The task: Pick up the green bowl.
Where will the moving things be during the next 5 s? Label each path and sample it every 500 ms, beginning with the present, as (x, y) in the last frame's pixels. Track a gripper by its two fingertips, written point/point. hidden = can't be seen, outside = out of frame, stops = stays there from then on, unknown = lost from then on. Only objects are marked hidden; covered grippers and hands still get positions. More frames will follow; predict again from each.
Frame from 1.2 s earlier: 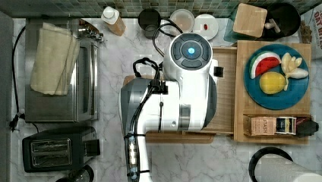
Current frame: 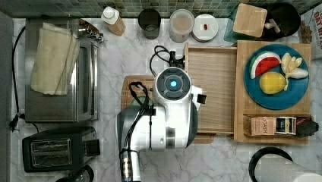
gripper: (168, 102)/(166, 98) (150, 105)/(148, 101) (147, 112)/(140, 101) (148, 121)/(139, 100) (150, 122)/(142, 102) (150, 120)/(142, 100) (151, 124)/(142, 106) (153, 129)/(143, 110) (153, 128)/(144, 110) (152, 127)/(143, 110) (149, 118)/(146, 113)

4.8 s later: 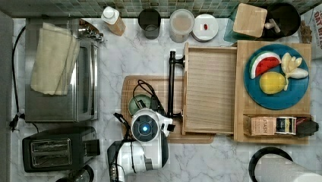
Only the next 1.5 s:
gripper: (150, 121)/(145, 110) (148, 117)/(147, 114) (150, 116)/(148, 112) (153, 126)/(151, 122)

